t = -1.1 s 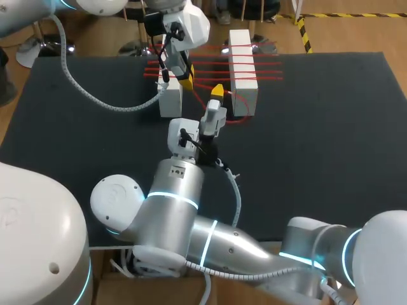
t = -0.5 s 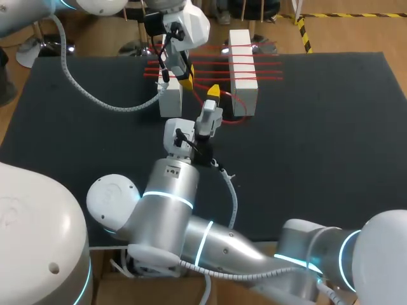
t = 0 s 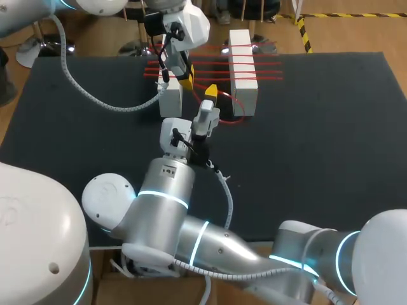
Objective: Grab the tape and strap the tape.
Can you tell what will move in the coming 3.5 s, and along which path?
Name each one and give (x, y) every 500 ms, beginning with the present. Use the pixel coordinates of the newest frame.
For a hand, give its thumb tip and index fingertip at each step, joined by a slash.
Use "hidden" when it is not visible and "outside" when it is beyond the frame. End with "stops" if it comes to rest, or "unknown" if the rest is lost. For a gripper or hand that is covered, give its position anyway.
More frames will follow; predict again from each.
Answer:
red zip tie loop: (219, 104) (216, 104) (215, 105) (216, 102) (217, 100) (178, 105) (113, 115) (73, 123)
hand on the right: outside outside outside outside outside outside (372, 132)/(379, 150) (348, 115)/(353, 133)
robot's left gripper: (191, 81) (191, 82) (191, 82) (191, 82) (191, 81) (154, 85) (84, 102) (41, 97)
robot's right gripper: (213, 91) (207, 90) (201, 88) (202, 87) (208, 95) (233, 104) (239, 104) (240, 105)

